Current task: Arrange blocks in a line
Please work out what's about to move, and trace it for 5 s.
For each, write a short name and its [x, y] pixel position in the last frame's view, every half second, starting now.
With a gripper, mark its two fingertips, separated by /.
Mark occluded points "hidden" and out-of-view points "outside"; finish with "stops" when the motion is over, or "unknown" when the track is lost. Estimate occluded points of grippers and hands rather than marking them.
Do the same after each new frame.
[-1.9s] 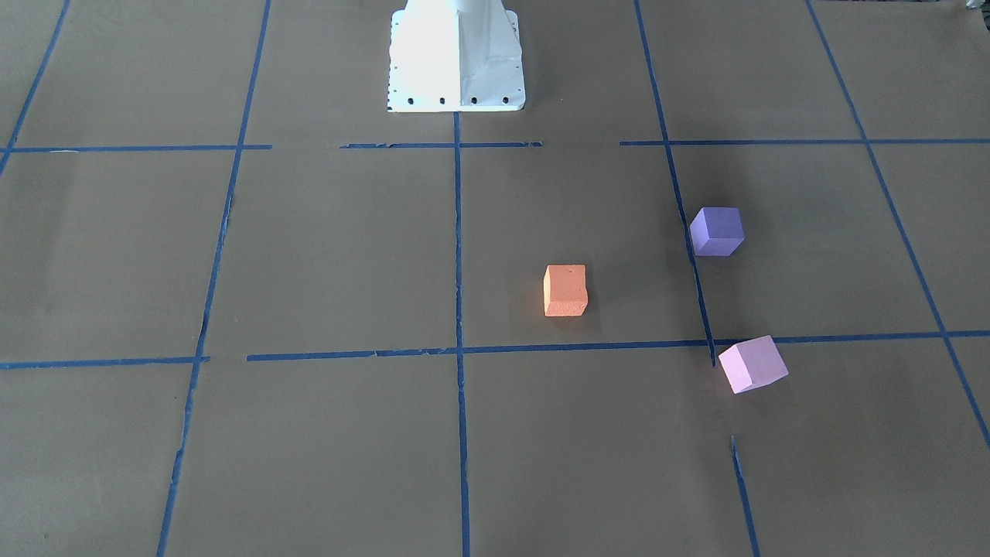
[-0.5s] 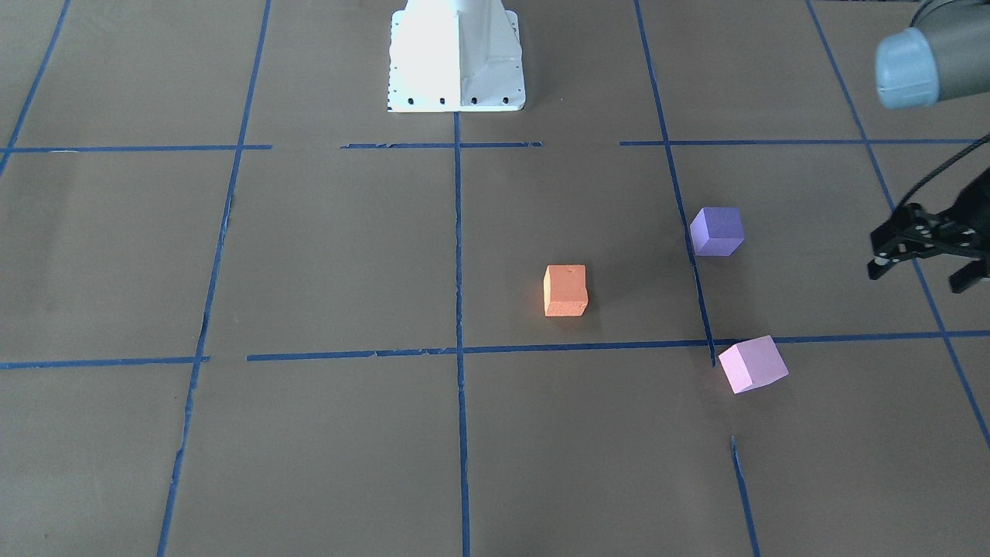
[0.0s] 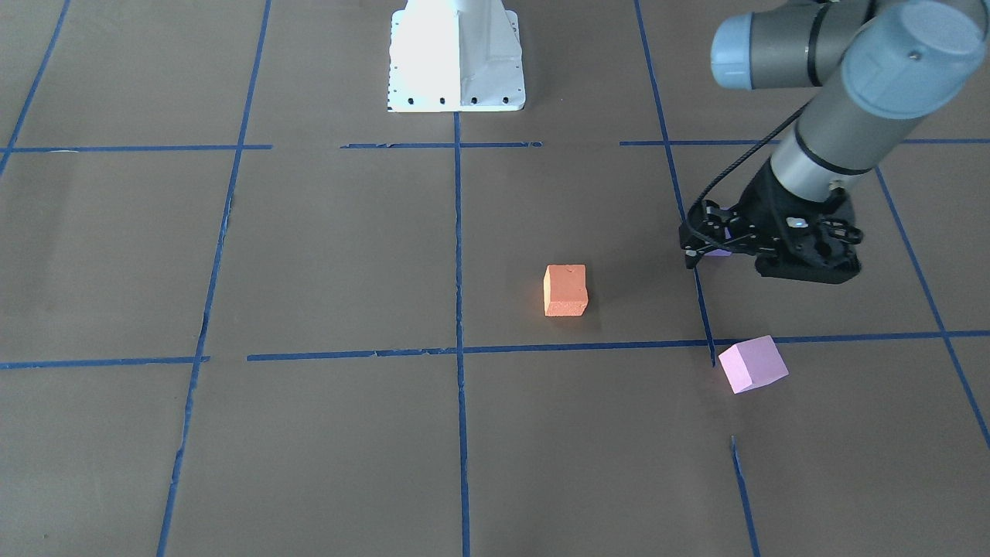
orange block: [565, 289] [565, 289] [565, 289] [565, 289] [565, 289] [565, 289] [565, 289] [565, 289] [566, 287] [614, 276] [667, 265]
robot's left gripper: [763, 270]/[693, 261] [681, 268]/[616, 263] [639, 271]/[579, 272] [610, 281]/[552, 284] [594, 286]/[538, 288] [593, 285]/[539, 286] [588, 287]/[534, 289] [588, 295]/[537, 297] [577, 293]/[543, 295] [614, 272]/[581, 275] [677, 264]/[646, 268]

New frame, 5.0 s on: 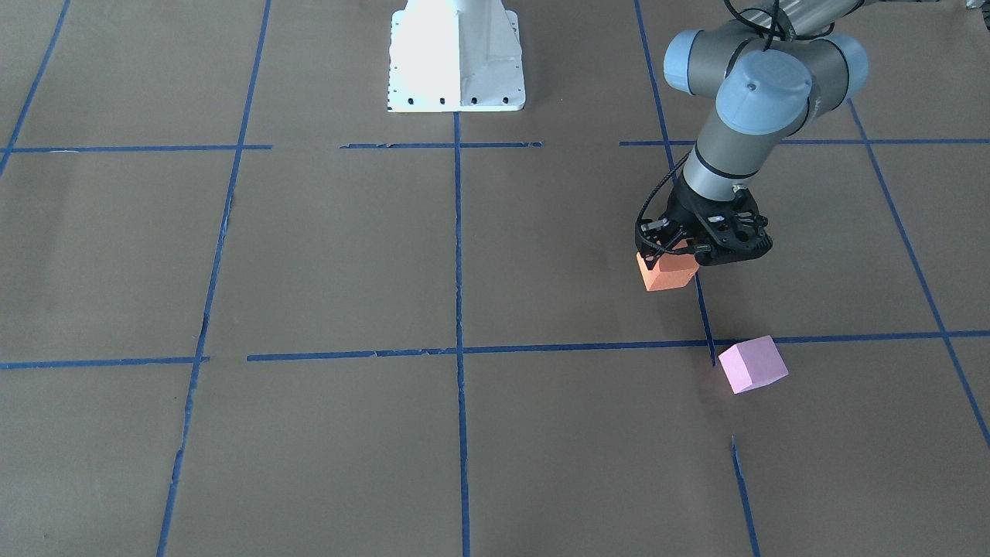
orange block: [667, 265] [696, 274] [723, 282] [728, 289] [732, 295] stops
robot's left gripper: [677, 264]/[646, 268] [704, 282]/[674, 286] [738, 286]/[708, 289] [748, 297]/[718, 300] [752, 300]/[721, 302] [767, 294]/[714, 297] [810, 302]/[752, 302] [950, 282]/[884, 277] outside outside outside

